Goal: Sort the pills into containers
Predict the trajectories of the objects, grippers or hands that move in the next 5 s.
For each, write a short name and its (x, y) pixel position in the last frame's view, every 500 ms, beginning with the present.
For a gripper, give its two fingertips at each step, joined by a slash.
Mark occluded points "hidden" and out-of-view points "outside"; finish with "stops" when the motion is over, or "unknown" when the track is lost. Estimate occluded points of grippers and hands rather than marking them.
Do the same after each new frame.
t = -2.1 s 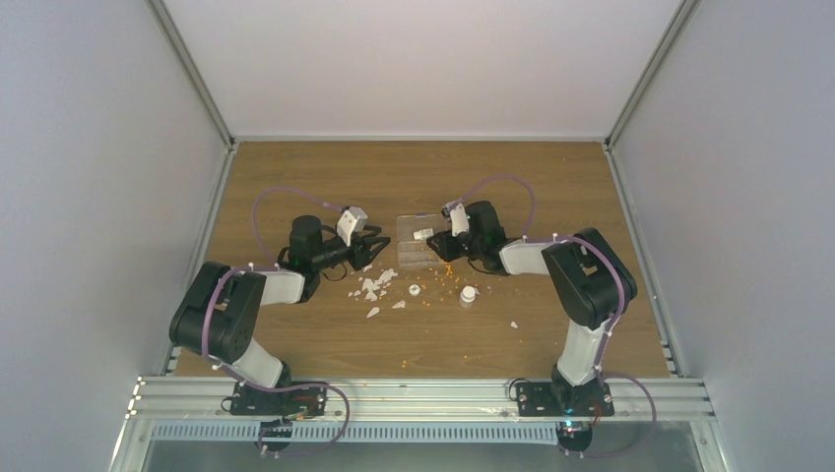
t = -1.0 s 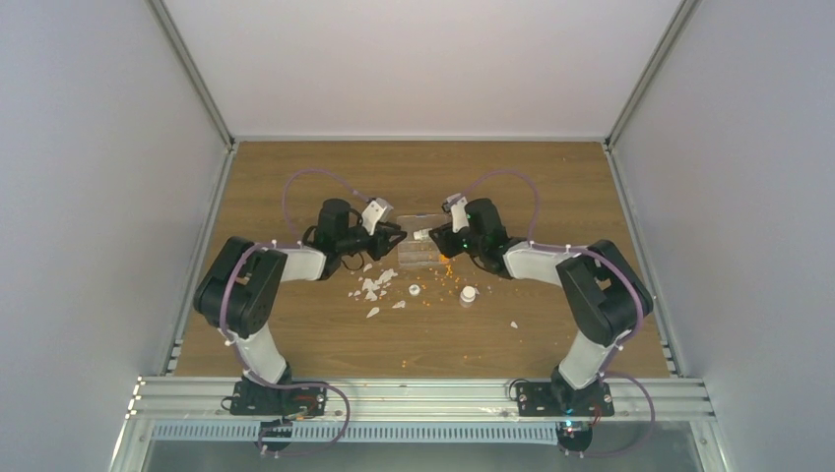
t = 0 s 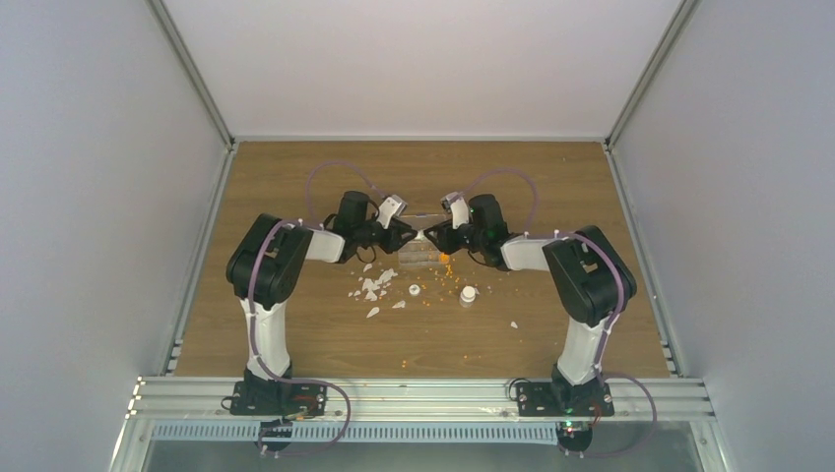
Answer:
small white pill bottle: (423, 235) (423, 234) (424, 233) (424, 233) (423, 234) (423, 234) (424, 238) (426, 247) (428, 256) (431, 265) (433, 274)
left gripper: (414, 229)/(419, 233) (414, 229)/(419, 235) (417, 229)/(422, 235) (421, 230)/(425, 236) (419, 231)/(424, 237) (416, 232)/(422, 237) (415, 232)/(422, 238) (417, 233)/(424, 241) (418, 234)/(425, 243) stops
right gripper: (427, 228)/(424, 233) (430, 229)/(426, 235) (430, 228)/(426, 233) (429, 227)/(425, 232) (429, 227)/(425, 233) (428, 228)/(424, 233) (431, 232)/(427, 237) (438, 241)/(433, 246) (446, 250)/(440, 256) (453, 259)/(447, 265) (460, 268)/(454, 275)

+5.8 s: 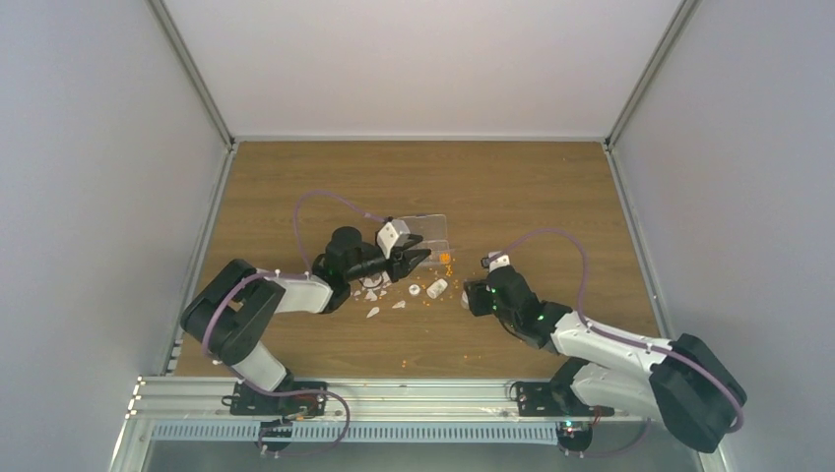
capped white pill bottle: (467, 296) (467, 296) (467, 296) (467, 296) (463, 284) (454, 270) (448, 275) (446, 275) (444, 276) (441, 280) (438, 280)
left gripper: (423, 237)/(431, 252) (420, 236)/(428, 250) (417, 237)/(425, 252) (418, 240)/(426, 254) (423, 249)/(428, 265) (434, 263)/(437, 282) (445, 266)/(447, 284) (449, 265)/(452, 282) (447, 267)/(448, 284) (441, 271)/(440, 291) (438, 271)/(438, 293)
right gripper: (472, 283)/(465, 289) (471, 283)/(463, 288) (470, 288)/(461, 293) (472, 286)/(462, 291) (470, 273)/(459, 278) (461, 256)/(451, 263) (453, 261)/(443, 269) (452, 260)/(443, 269) (452, 263)/(443, 273) (449, 268)/(439, 280) (445, 266)/(436, 278)

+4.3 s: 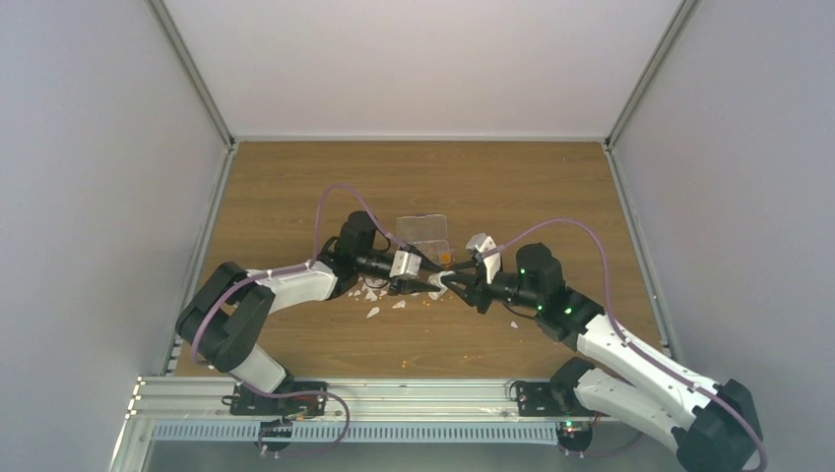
capped white pill bottle: (442, 279) (440, 282) (436, 277) (432, 275) (432, 275) (431, 277) (431, 279) (421, 273) (395, 263) (389, 257) (387, 252)
left gripper: (442, 270)/(441, 288) (440, 272)/(438, 295) (436, 268)/(438, 291) (434, 267)/(438, 289) (434, 267)/(438, 289) (434, 268)/(438, 290) (432, 269)/(436, 292) (425, 266)/(424, 286) (398, 254)/(398, 276) (390, 249)/(393, 269) (389, 245)/(390, 264)
right gripper: (450, 267)/(441, 279) (446, 269)/(437, 280) (444, 263)/(435, 275) (441, 261)/(433, 273) (440, 261)/(432, 274) (439, 263)/(431, 275) (438, 265)/(431, 277) (428, 264)/(423, 279) (429, 250)/(421, 270) (423, 226)/(415, 237) (408, 231)/(402, 239)

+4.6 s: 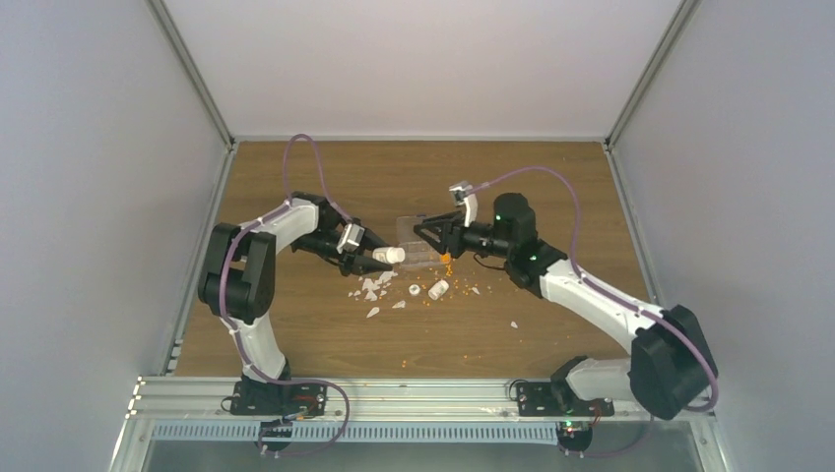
capped white pill bottle: (389, 256) (386, 251) (384, 249) (384, 249) (384, 248) (384, 247) (384, 245) (385, 243) (412, 186) (447, 159) (427, 219)
left gripper: (390, 248)/(393, 267) (388, 244)/(390, 264) (387, 242)/(389, 262) (386, 241)/(389, 262) (386, 241)/(389, 261) (385, 240)/(389, 260) (386, 239)/(389, 258) (388, 236)/(390, 256) (407, 179)/(414, 200) (442, 152)/(451, 171) (421, 212)/(434, 227)
right gripper: (421, 220)/(414, 229) (405, 233)/(400, 242) (393, 239)/(390, 246) (392, 241)/(388, 247) (398, 245)/(394, 253) (408, 251)/(403, 261) (419, 238)/(411, 249) (432, 196)/(417, 207) (446, 213)/(435, 218) (518, 203)/(498, 203) (494, 212)/(476, 218)

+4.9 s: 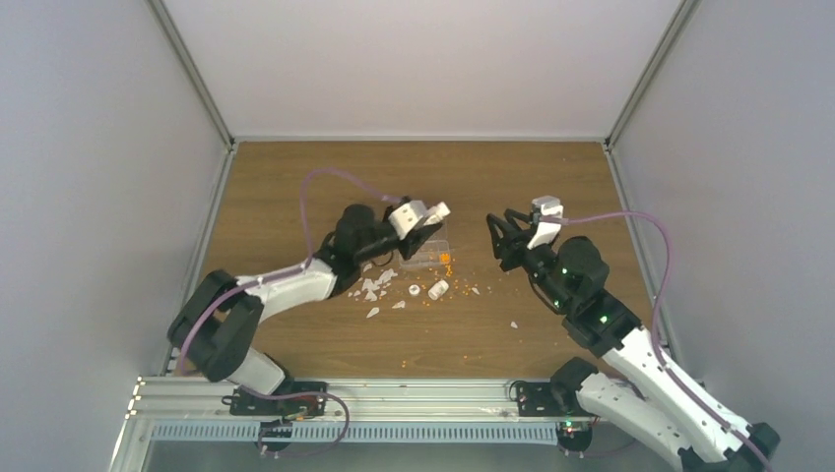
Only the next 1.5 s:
capped white pill bottle: (436, 215) (391, 233) (373, 239) (376, 238)
left gripper: (431, 209)/(442, 224) (385, 227)/(402, 238) (367, 235)/(387, 243) (369, 233)/(389, 243)
right gripper: (508, 210)/(488, 215) (441, 218)/(430, 228) (402, 219)/(395, 231) (389, 220)/(381, 232)

